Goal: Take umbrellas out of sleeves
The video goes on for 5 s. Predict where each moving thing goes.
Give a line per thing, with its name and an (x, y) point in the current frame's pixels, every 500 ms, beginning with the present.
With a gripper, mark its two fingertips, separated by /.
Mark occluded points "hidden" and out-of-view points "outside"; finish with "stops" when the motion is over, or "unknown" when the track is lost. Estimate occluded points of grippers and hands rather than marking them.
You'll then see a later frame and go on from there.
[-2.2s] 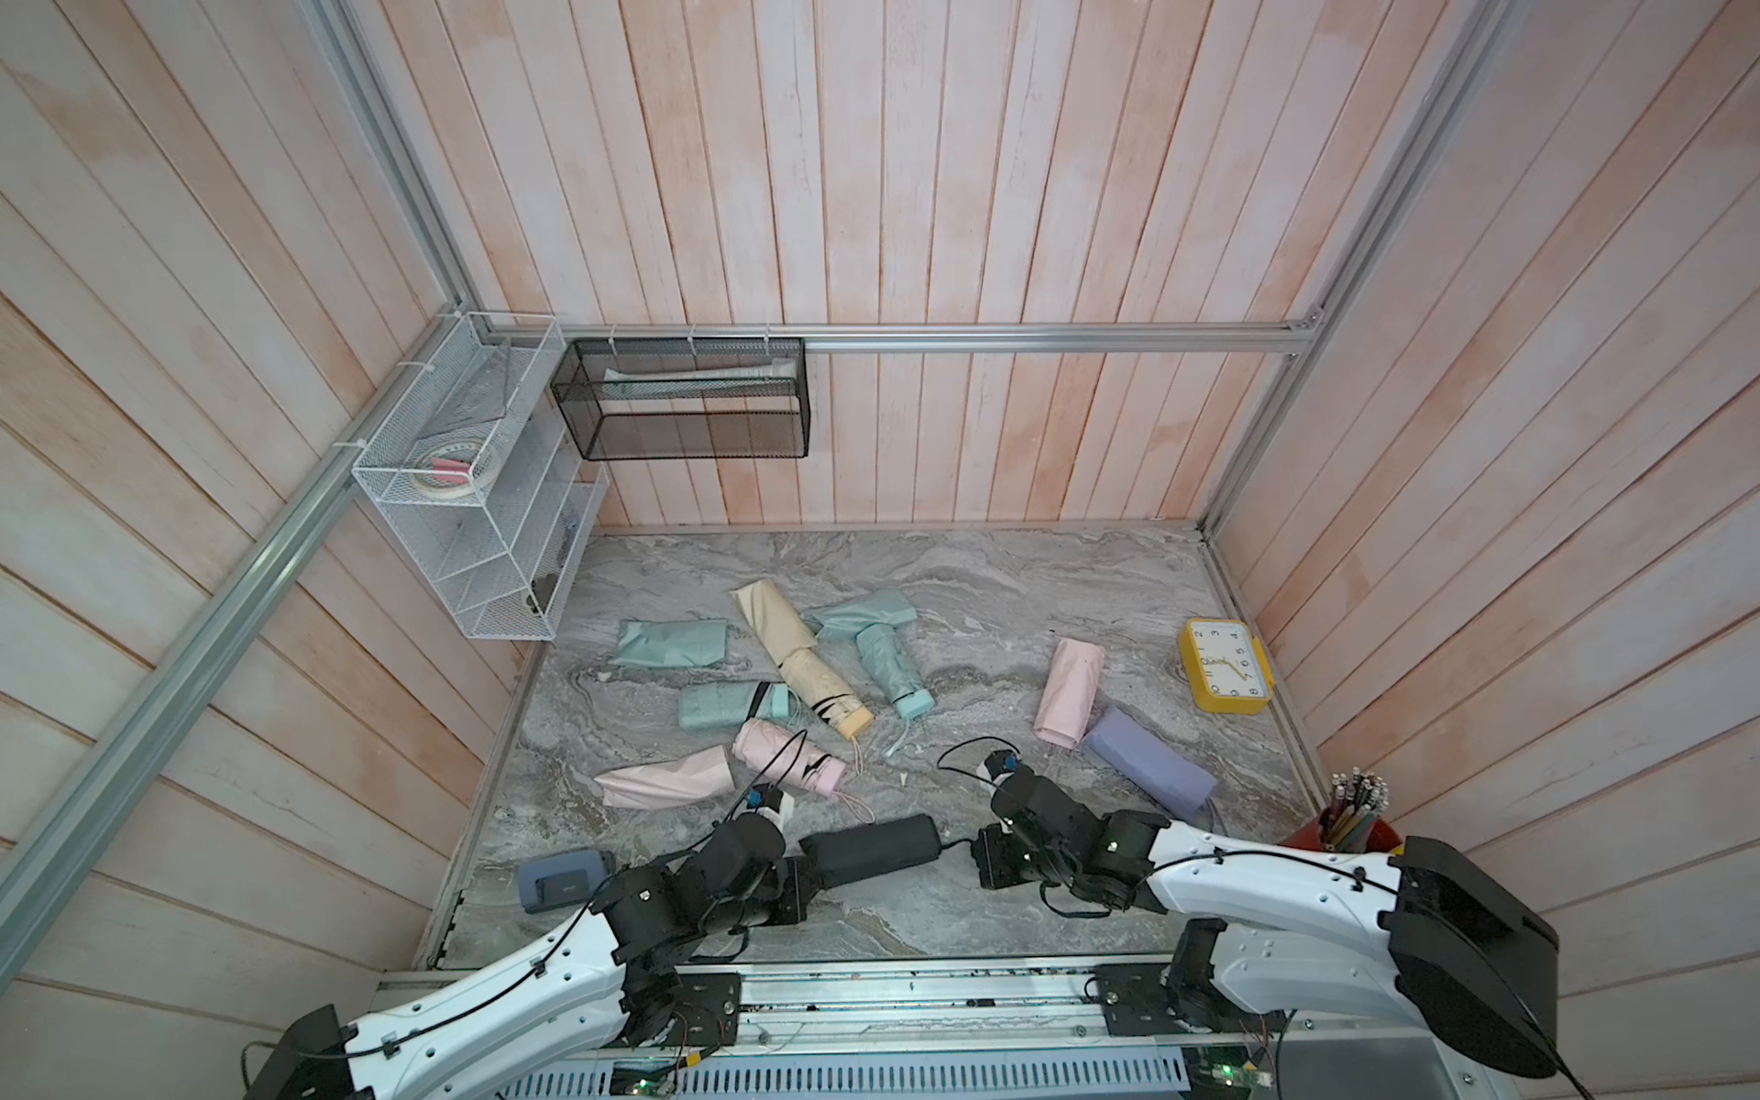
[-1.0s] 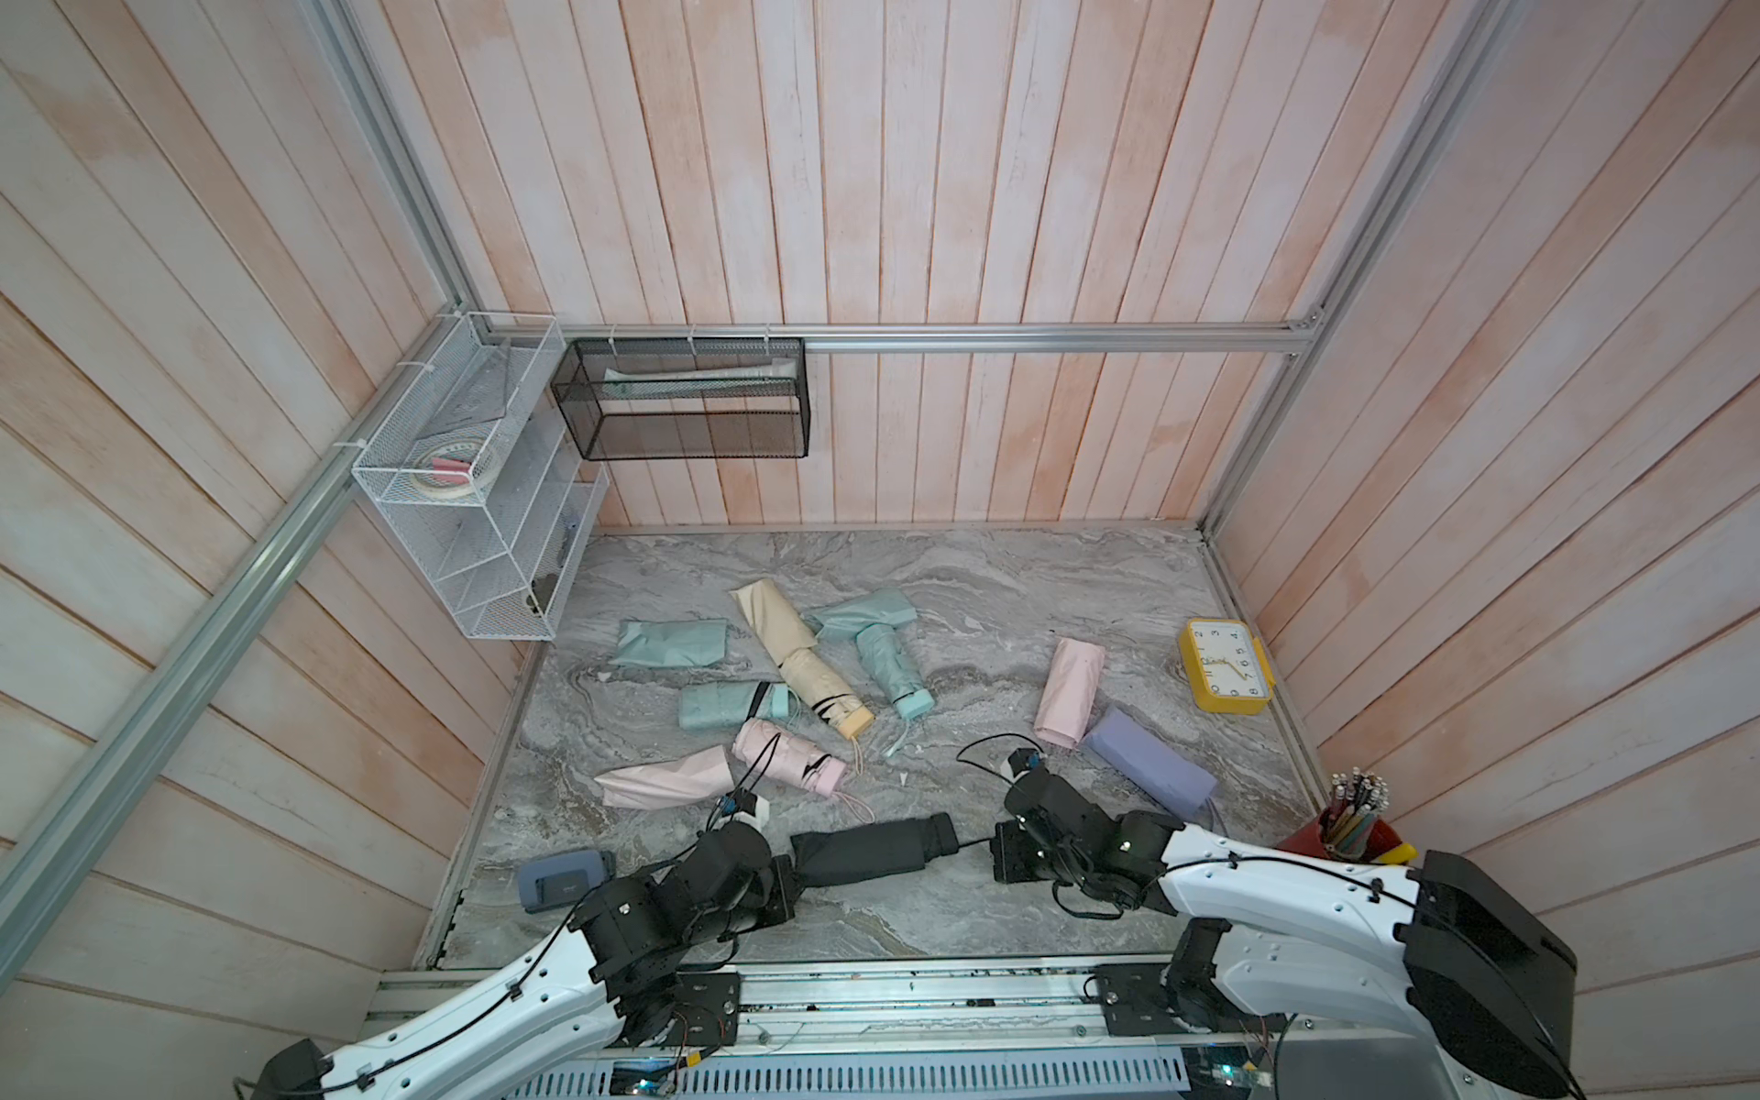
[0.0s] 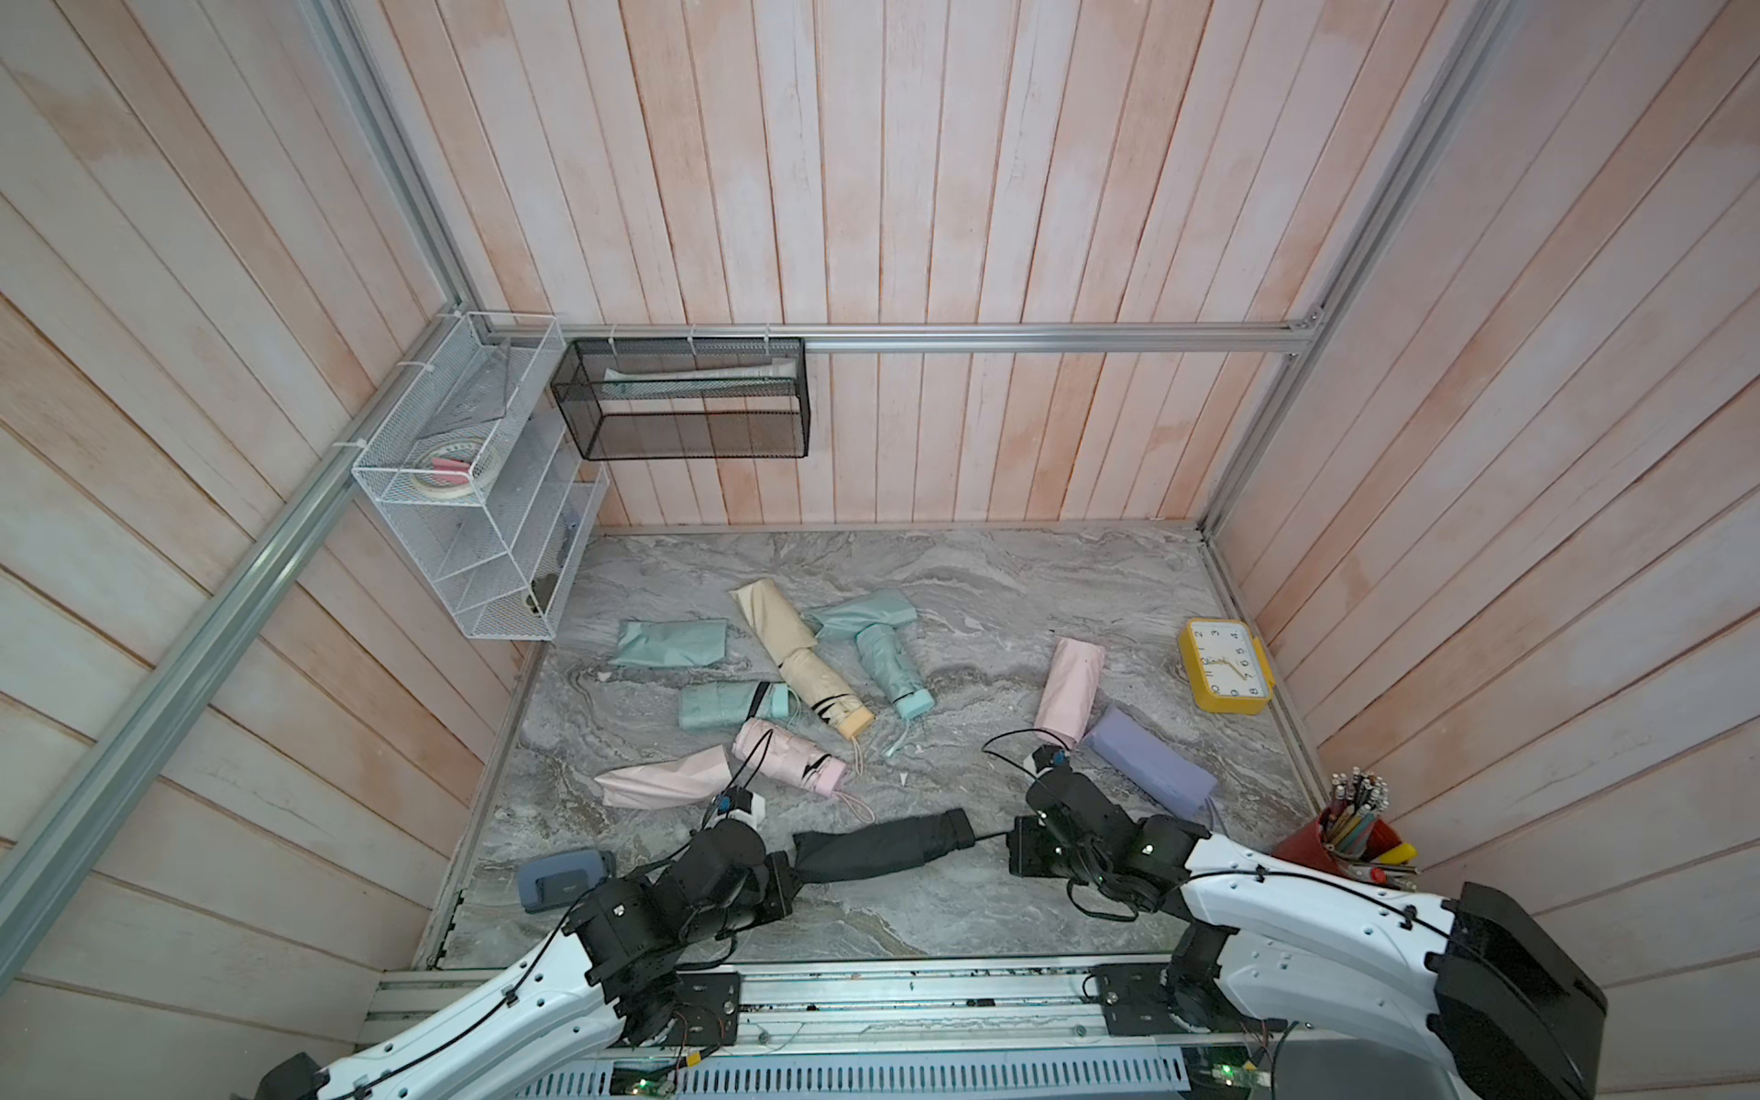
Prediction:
black folded umbrella: (916, 839) (921, 840) (927, 841) (932, 841) (932, 841) (932, 841) (932, 841) (932, 841) (939, 840) stops
right gripper: (1007, 839)/(1009, 830) (1011, 841)/(1014, 832) (1016, 842)/(1018, 834) (1020, 844)/(1023, 836) (1020, 844)/(1023, 836) (1020, 844)/(1023, 836) (1021, 844)/(1023, 835) (1022, 842)/(1025, 832) (1030, 840)/(1032, 830) stops

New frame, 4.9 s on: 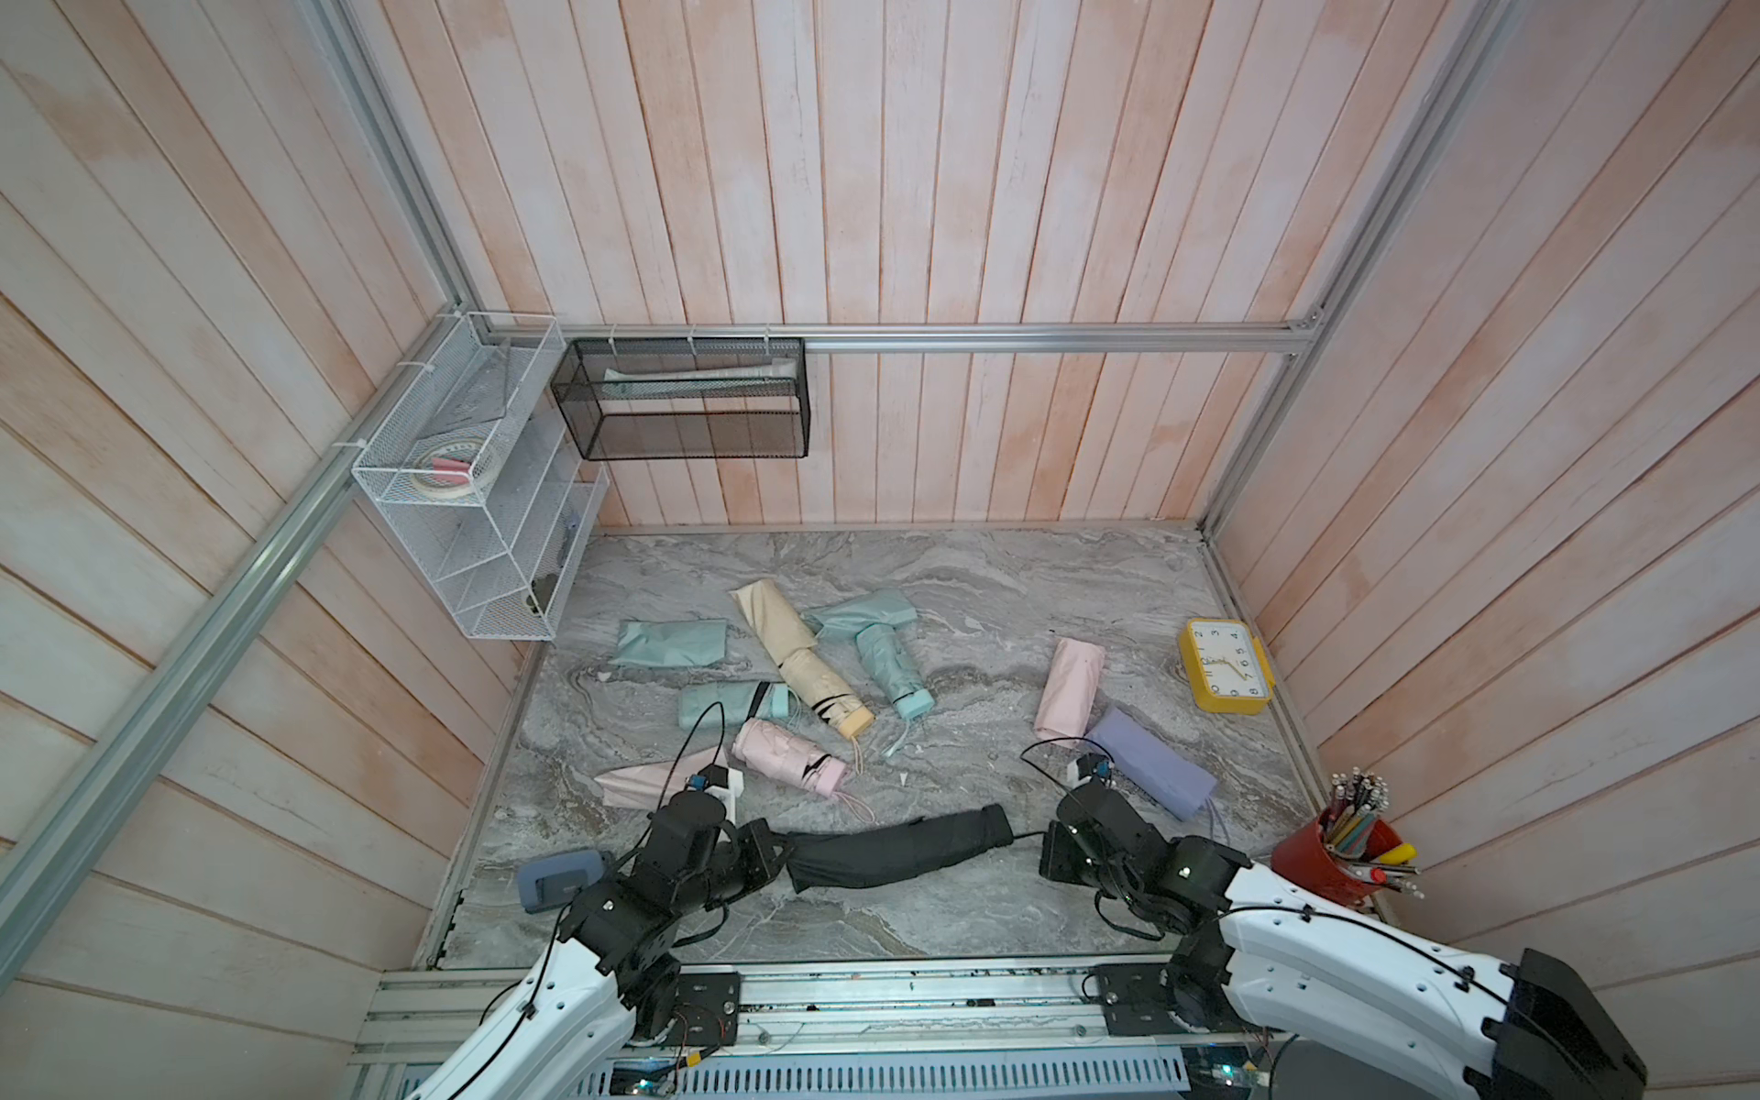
black folded umbrella: (951, 839) (963, 836) (971, 836) (970, 836) (966, 835) (971, 778) (957, 719) (957, 698) stops
black umbrella sleeve: (853, 858) (847, 855) (844, 855) (847, 853) (855, 860) (891, 852) (905, 777) (933, 727) (987, 668) (997, 625) (990, 613)
pink umbrella sleeve: (1070, 690) (1070, 690) (1070, 690) (1070, 690) (1070, 690) (1070, 690) (1070, 690) (1070, 690) (1070, 690) (1058, 708) (1039, 735)
left gripper: (781, 850)/(778, 839) (778, 847)/(775, 836) (779, 847)/(776, 835) (793, 850)/(790, 826) (805, 854)/(805, 833) (833, 839)/(831, 822) (872, 748)/(866, 735) (895, 695)/(890, 682) (946, 637)/(944, 621) (941, 646)/(947, 619) (901, 704)/(915, 670)
right gripper: (1042, 839)/(1045, 828) (1048, 836)/(1051, 825) (1050, 832)/(1054, 823) (1006, 855)/(1020, 833) (967, 843)/(975, 820) (995, 778)/(995, 751) (976, 701)/(976, 677) (1007, 669)/(1010, 644) (1061, 678)/(1070, 648) (1052, 700)/(1066, 674) (1029, 726)/(1049, 708)

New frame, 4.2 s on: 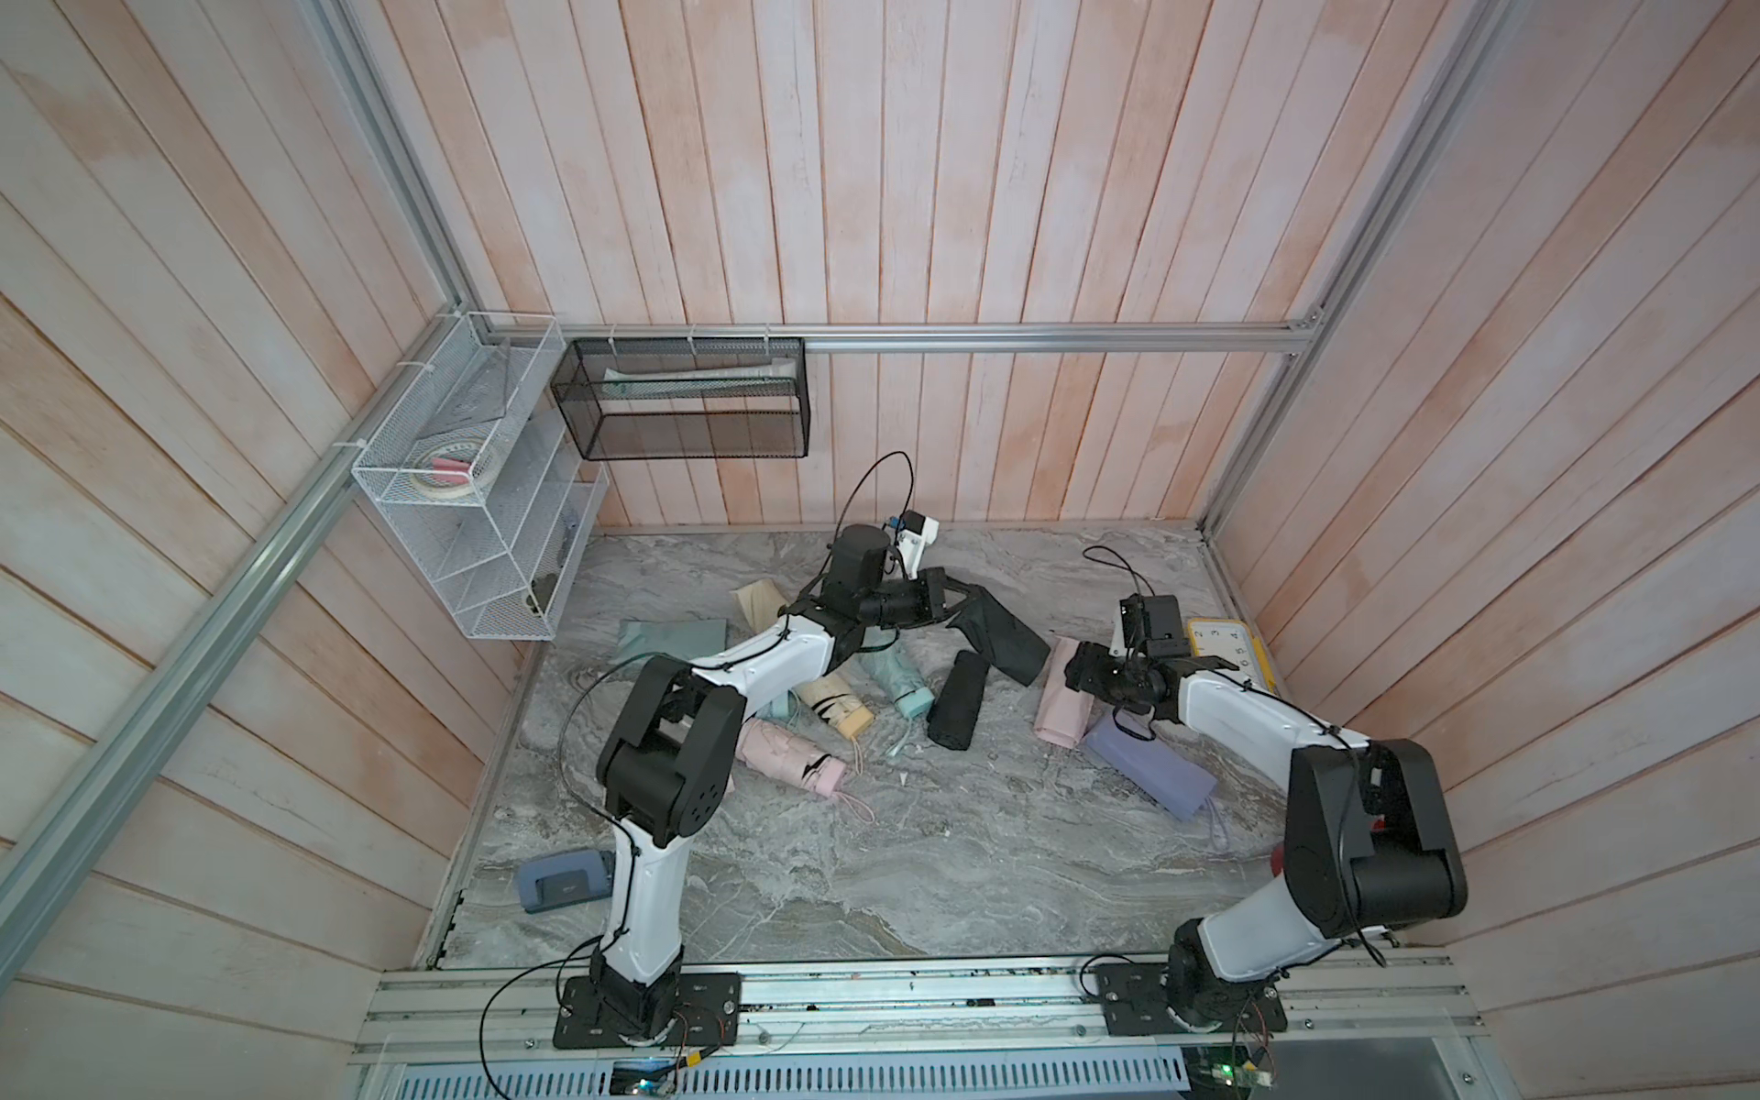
black umbrella sleeve: (1001, 632) (995, 621) (988, 609) stops
pink umbrella sleeve: (1070, 690) (1051, 717) (1033, 743) (1015, 770) (994, 797) (973, 825) (954, 828) (923, 815) (908, 812) stops
left gripper: (968, 608)/(968, 586) (928, 665)/(936, 636) (887, 723)/(904, 687) (847, 781)/(872, 737) (841, 803)/(866, 759) (836, 825)/(860, 781) (842, 830)/(866, 786) (842, 831)/(867, 787) (835, 838)/(860, 794) stops
right gripper: (1067, 682)/(1078, 652) (1044, 709)/(1061, 686) (1021, 735)/(1043, 720) (998, 762)/(1026, 754) (978, 787)/(1006, 773) (957, 812)/(987, 792) (941, 819)/(969, 797) (903, 814)/(930, 790) (922, 841)/(944, 816) (967, 877)/(984, 851) (941, 873)/(960, 847)

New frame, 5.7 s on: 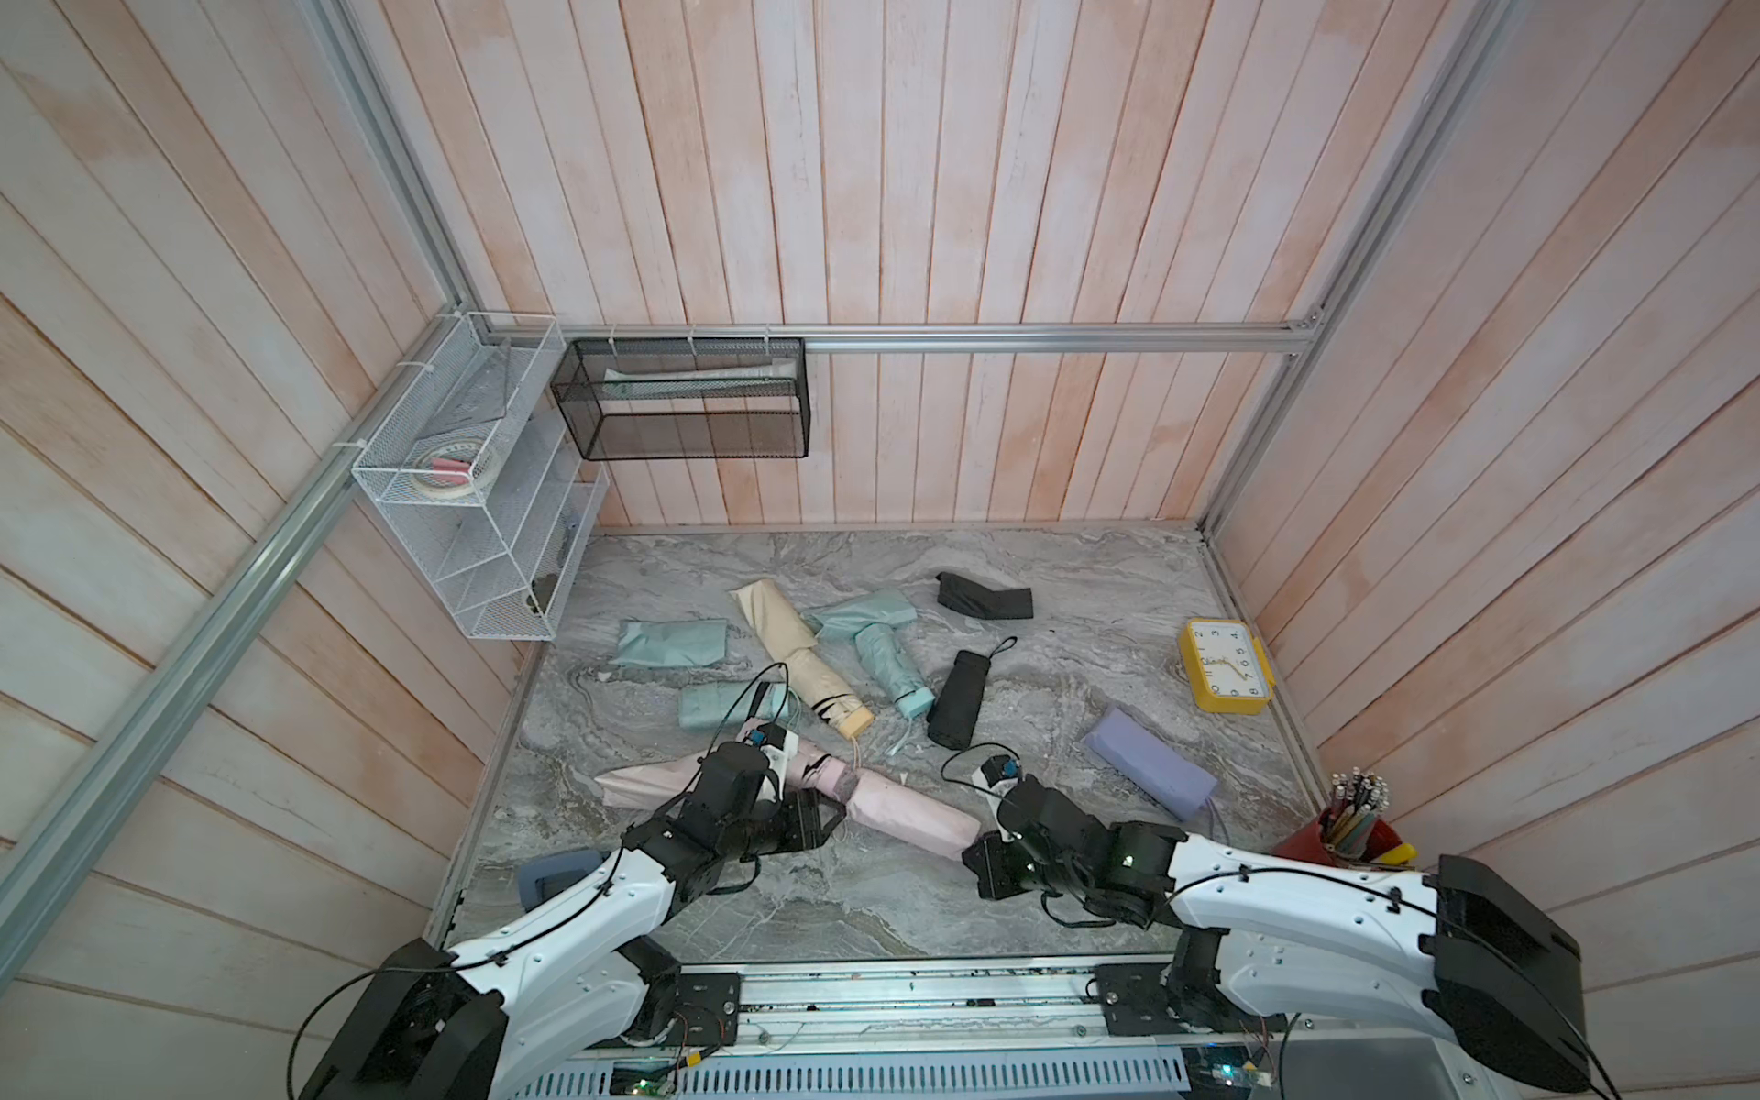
left gripper: (822, 839)/(847, 803) (839, 843)/(873, 806) (880, 841)/(935, 800) (861, 858)/(902, 806) (869, 844)/(897, 795) stops
right gripper: (963, 858)/(973, 844) (984, 856)/(998, 840) (995, 844)/(1015, 830) (995, 841)/(1015, 830) (995, 841)/(1015, 830) (995, 843)/(1015, 832) (987, 864)/(1005, 850) (977, 881)/(992, 864) stops

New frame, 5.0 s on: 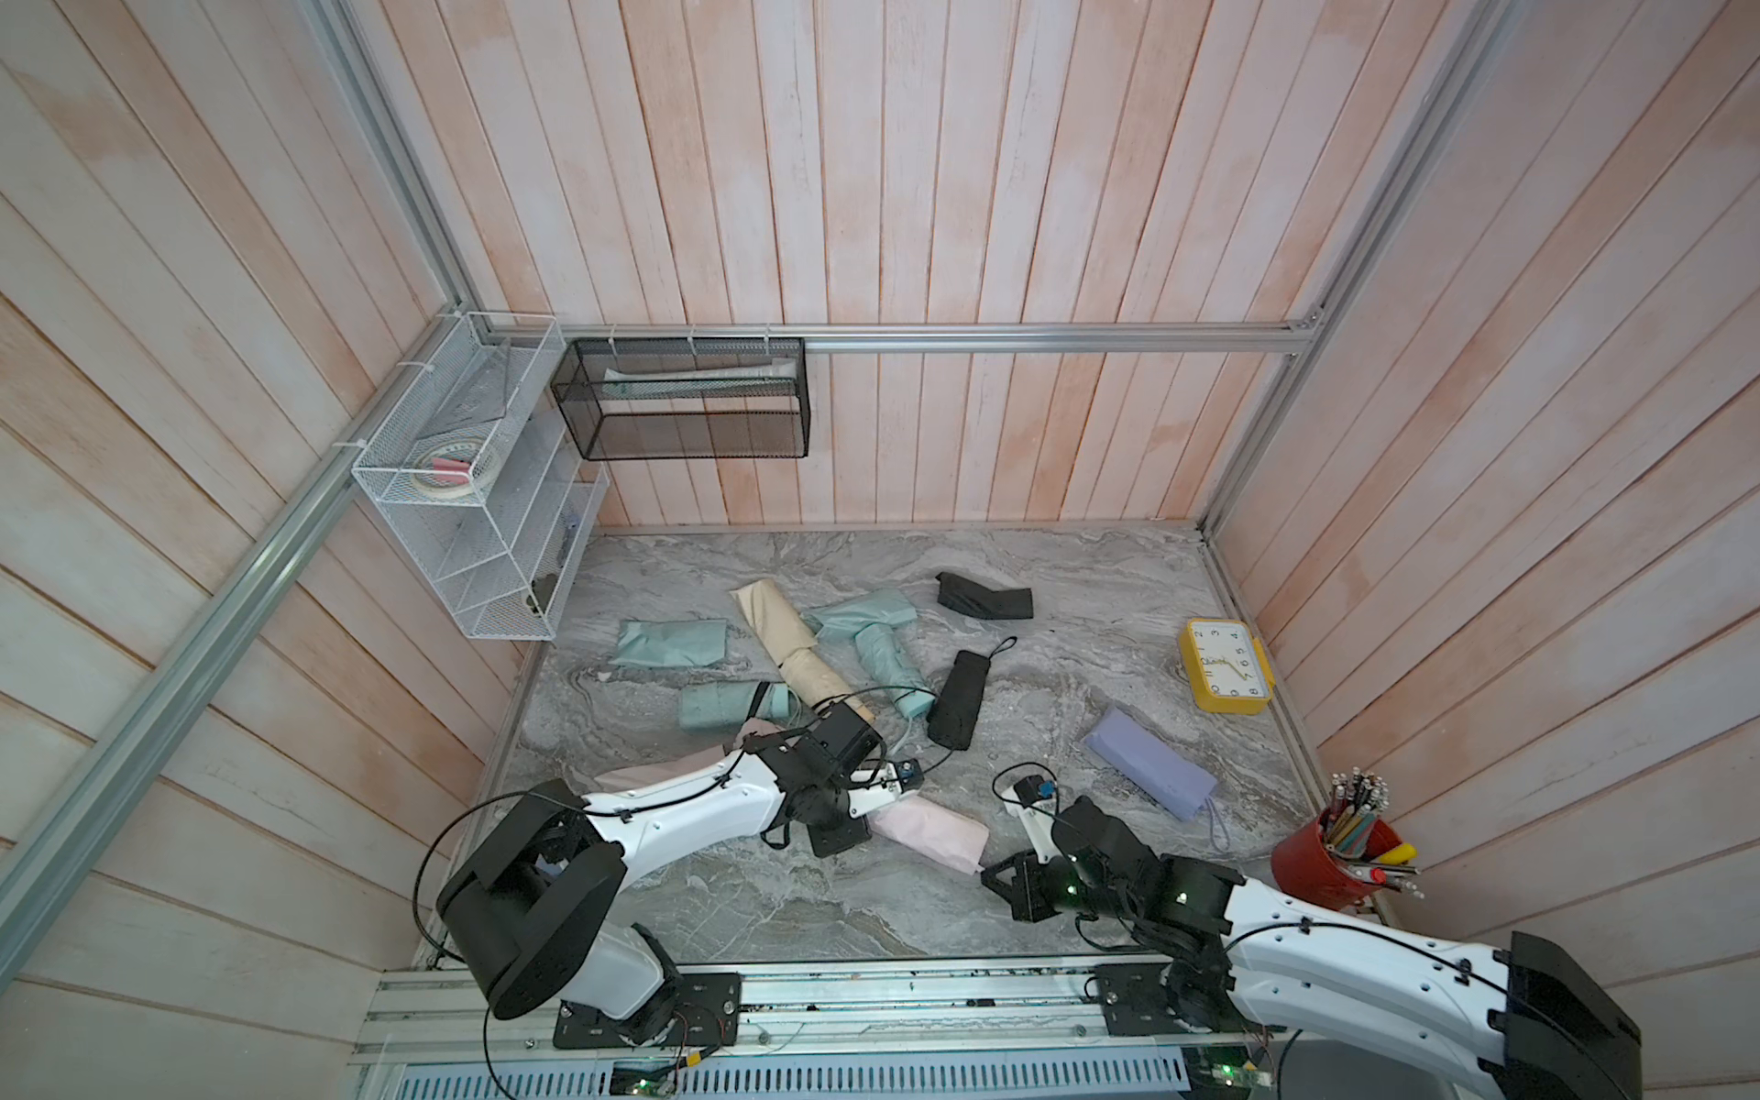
right gripper: (982, 877)/(987, 869) (990, 880)/(995, 872) (1001, 880)/(1007, 872) (1010, 877)/(1015, 869) stops

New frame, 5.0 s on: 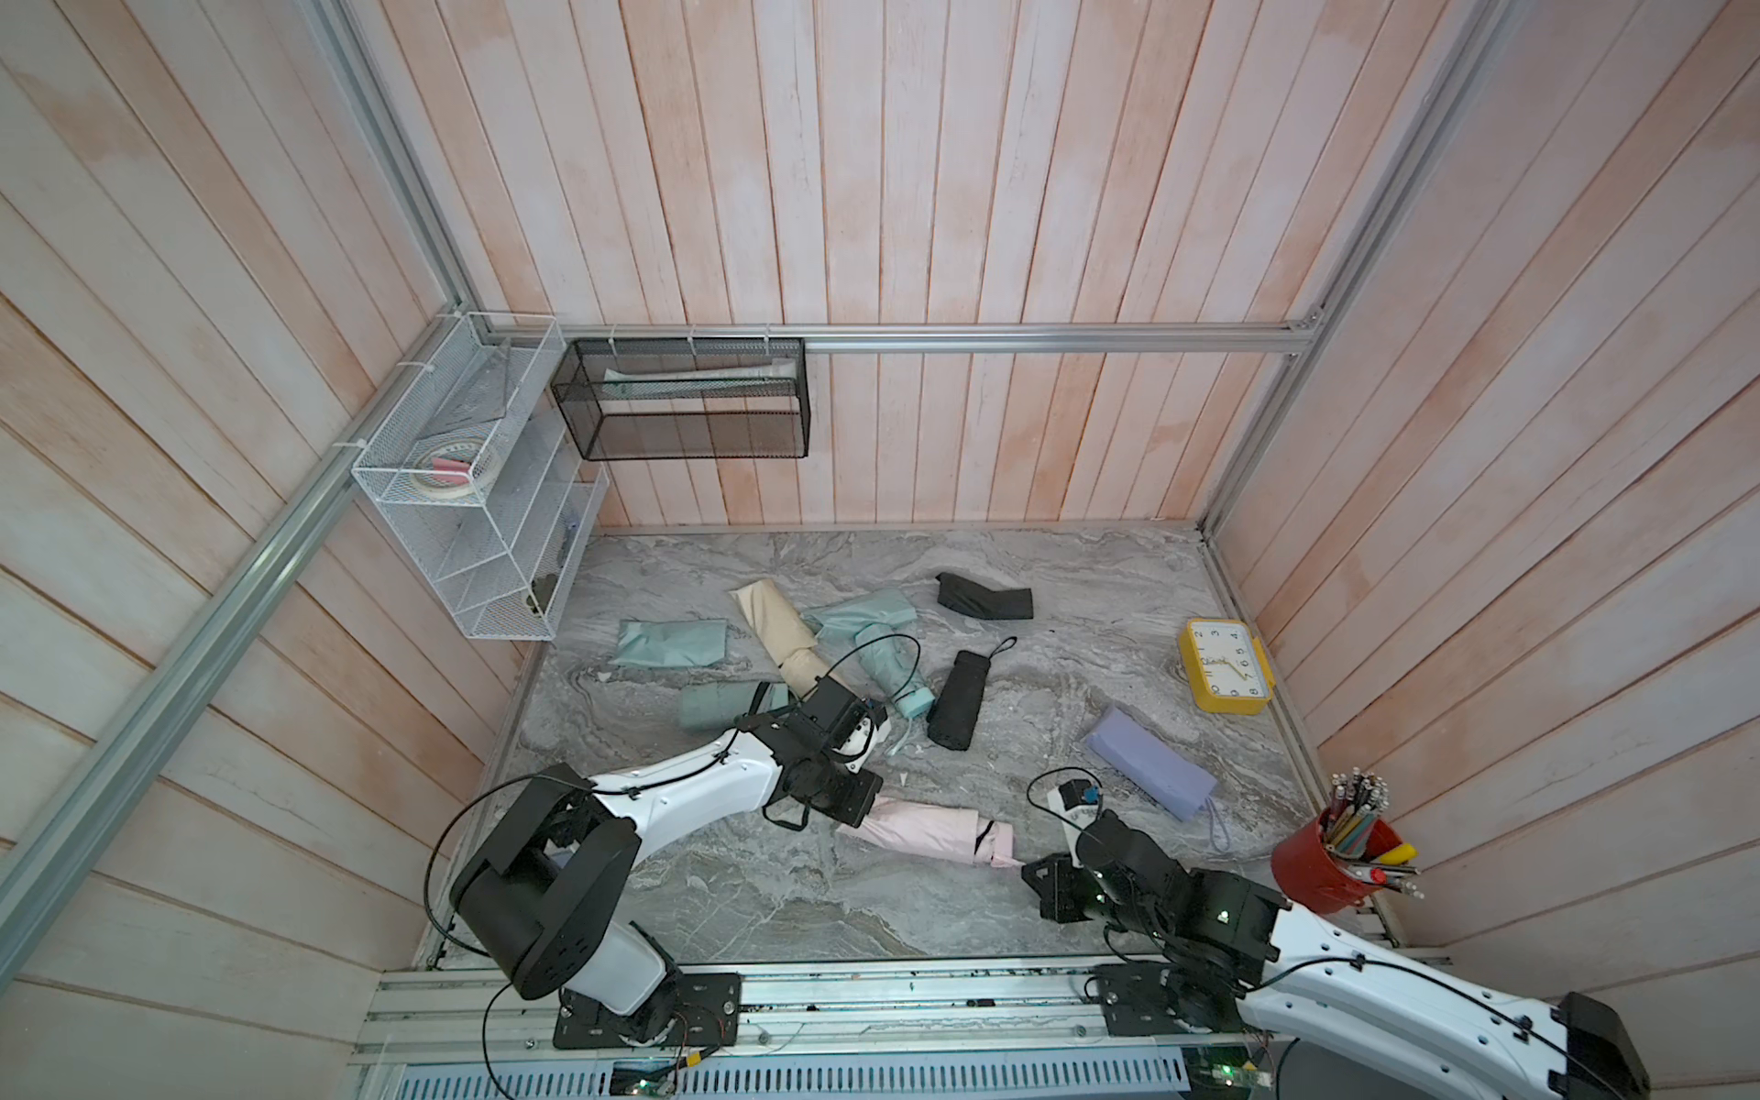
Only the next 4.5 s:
pink umbrella sleeve: (910, 828) (910, 828) (910, 828) (908, 821) (903, 817) (895, 814) (887, 811) (880, 808) (866, 784) (869, 786)
left gripper: (861, 819)/(875, 800) (861, 819)/(875, 800) (859, 818)/(873, 799) (849, 808)/(861, 789) (843, 804)/(854, 784) (837, 798)/(848, 779) (832, 792)/(843, 772) (828, 784)/(839, 767) (814, 762)/(825, 742) (812, 762)/(823, 742)
right gripper: (1020, 872)/(1026, 863) (1026, 870)/(1032, 862) (1031, 869)/(1037, 861) (1036, 869)/(1041, 859) (1041, 869)/(1047, 860) (1043, 870)/(1049, 861) (1044, 871)/(1050, 861) (1045, 872)/(1051, 861) (1045, 863)/(1051, 852) (981, 841)/(984, 816)

